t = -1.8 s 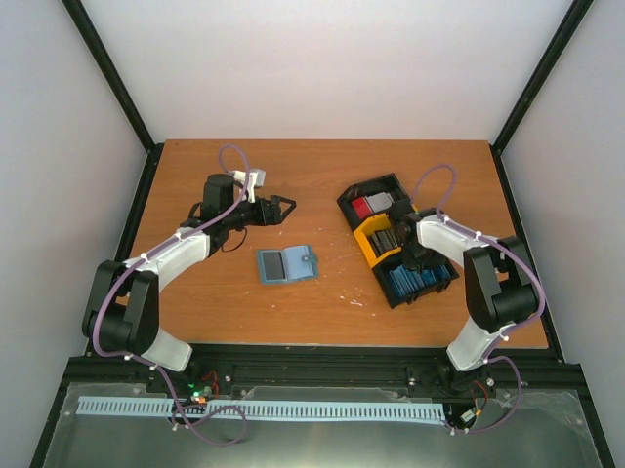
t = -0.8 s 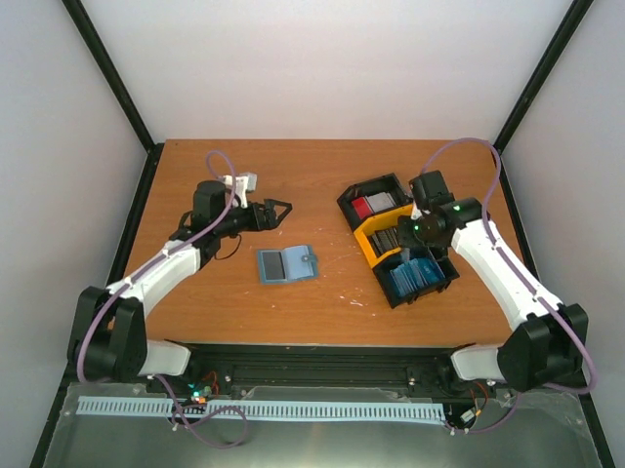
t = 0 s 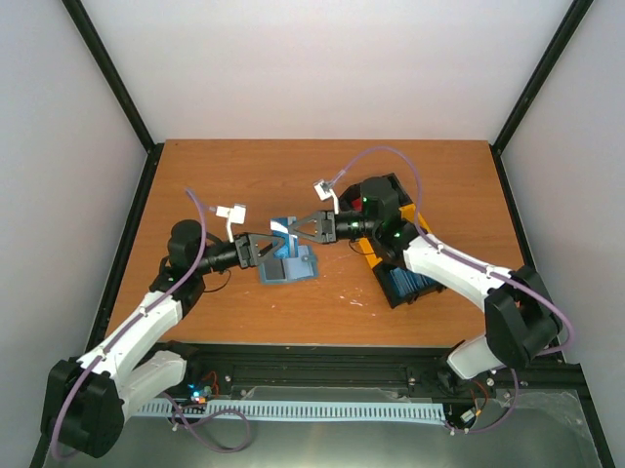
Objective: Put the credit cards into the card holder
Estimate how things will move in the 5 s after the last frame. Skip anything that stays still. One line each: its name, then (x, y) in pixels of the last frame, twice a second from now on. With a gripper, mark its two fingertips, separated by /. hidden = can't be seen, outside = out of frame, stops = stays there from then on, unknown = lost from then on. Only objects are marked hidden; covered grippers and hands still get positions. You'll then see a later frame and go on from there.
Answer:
blue credit card: (284, 236) (279, 240) (272, 262) (273, 265) stops
robot's left gripper: (279, 239)/(284, 241) (279, 241)/(279, 241) (272, 265)/(272, 265) (277, 268)/(277, 268) (280, 264)/(280, 264) (278, 265)/(278, 265) (277, 265)/(277, 265) (274, 265)/(274, 265) (277, 265)/(277, 265) (281, 265)/(281, 265) (281, 264)/(287, 256)
robot's right gripper: (289, 229)/(289, 229) (293, 228)/(299, 228) (292, 249)/(303, 247) (296, 266)/(303, 264) (304, 262)/(313, 259) (305, 261)/(316, 259) (301, 262)/(310, 261) stops

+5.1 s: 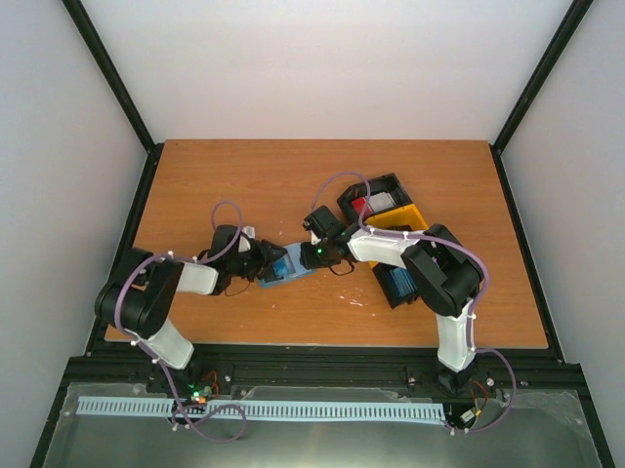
blue credit card: (276, 265) (276, 265) (279, 265) (282, 264) (287, 264) (289, 265) (292, 265) stops
robot's left gripper: (279, 262)/(287, 251) (272, 263)/(286, 248) (272, 267)/(285, 254) (280, 264)/(291, 253) (286, 263)/(298, 252) (284, 267)/(296, 256) stops

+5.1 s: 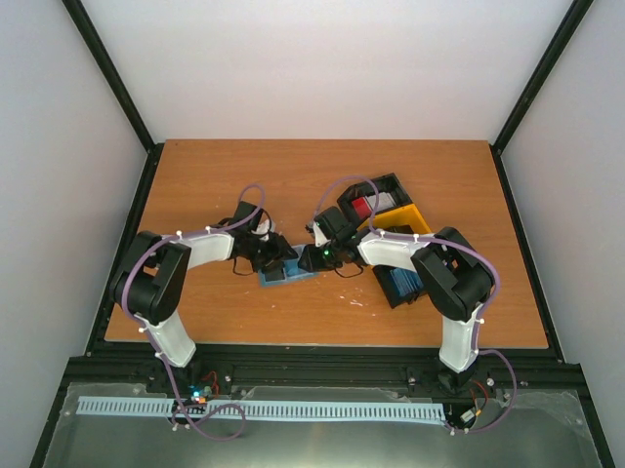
blue credit card: (294, 263) (293, 262) (293, 262) (293, 262) (291, 259) (286, 257) (285, 259) (285, 259) (276, 262) (275, 266) (277, 269)
robot's left gripper: (284, 265)/(297, 256) (276, 261)/(292, 251) (258, 271)/(271, 264) (259, 271)/(267, 266) (260, 271)/(268, 266) (261, 271)/(269, 266) (261, 271)/(270, 266) (262, 271)/(272, 265) (254, 270)/(266, 263) (259, 256)/(269, 250) (273, 265)/(280, 260)
robot's right gripper: (299, 265)/(307, 264) (294, 263)/(302, 263) (299, 265)/(306, 264) (298, 266)/(304, 266) (289, 263)/(296, 264) (284, 261)/(290, 261) (288, 266)/(294, 266) (283, 265)/(292, 266) (277, 267)/(288, 267) (282, 267)/(291, 266) (306, 255)/(317, 254)

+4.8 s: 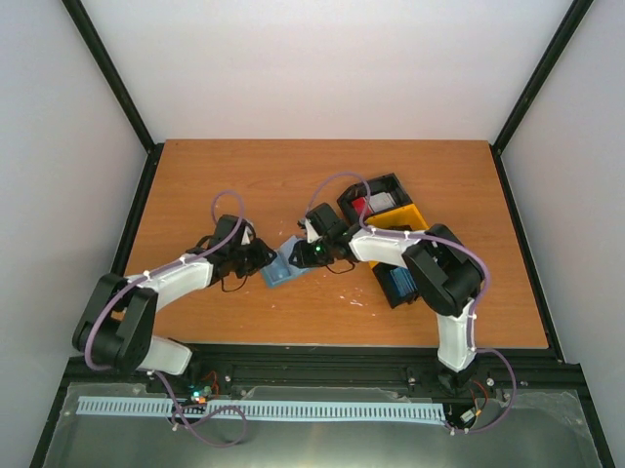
robot's left gripper: (268, 260)/(276, 255) (274, 264)/(282, 259) (276, 252)/(287, 247) (260, 228)/(274, 223) stops
robot's right gripper: (290, 261)/(300, 260) (315, 250)/(327, 248) (374, 223)/(390, 223) (407, 269)/(422, 270) (415, 269)/(429, 271) (419, 266)/(431, 269) (423, 264)/(434, 267) (429, 262)/(438, 264) (440, 260)/(444, 261) (440, 257)/(446, 257) (441, 259)/(450, 259)

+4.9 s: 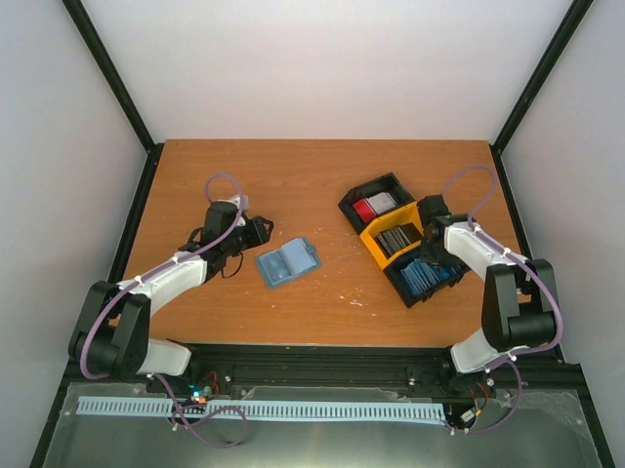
blue credit card: hidden hidden hidden hidden (434, 267) (430, 259) (349, 231) (311, 247) (293, 257) (293, 260) (292, 263)
robot's left gripper: (257, 228)/(272, 224) (257, 229)/(272, 224) (258, 229)/(272, 224) (258, 230)/(272, 225) (258, 229)/(272, 225) (259, 230)/(274, 225) (255, 238)/(271, 231) (254, 265)/(265, 259) (258, 271)/(265, 266) stops
robot's right gripper: (441, 259)/(450, 260) (440, 259)/(447, 259) (437, 258)/(445, 258) (439, 258)/(448, 258) (441, 260)/(442, 260) (439, 248)/(439, 248) (346, 230)/(347, 230) (295, 246)/(295, 246) (296, 254)/(297, 255) (291, 264)/(292, 264) (293, 264)/(293, 264)

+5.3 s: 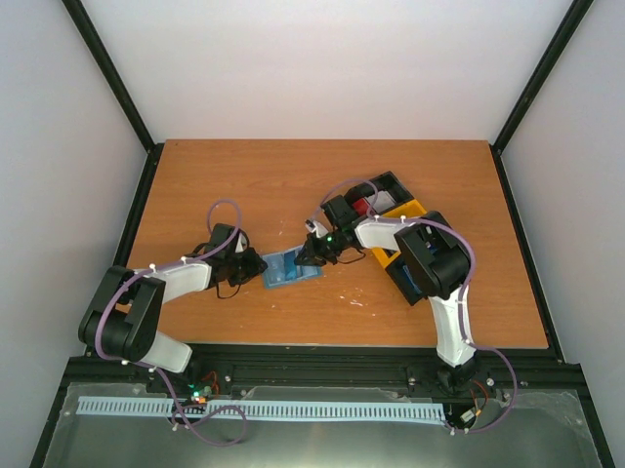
blue card holder: (290, 267) (289, 268) (290, 271) (290, 273) (295, 276) stops
blue credit card: (276, 270) (275, 270) (275, 272) (276, 273) (280, 278) stops
blue credit card: (292, 264) (285, 266) (280, 270) (280, 272) (284, 276) (288, 279) (289, 279) (291, 279) (288, 280) stops
robot's left gripper: (260, 269)/(266, 265) (261, 269)/(267, 266) (261, 269)/(267, 265) (259, 269)/(267, 264) (258, 275)/(269, 268) (266, 280)/(276, 273) (270, 284)/(279, 277) (269, 282)/(278, 276) (271, 282)/(276, 279) (267, 280)/(274, 276) (255, 255)/(270, 247)
robot's right gripper: (296, 264)/(296, 264) (287, 265)/(288, 265) (280, 267)/(281, 268) (278, 268)/(285, 270) (283, 273)/(296, 272) (286, 279)/(302, 275) (280, 283)/(295, 280) (285, 278)/(300, 275) (281, 279)/(295, 277) (286, 266)/(299, 265) (344, 206)/(361, 203)

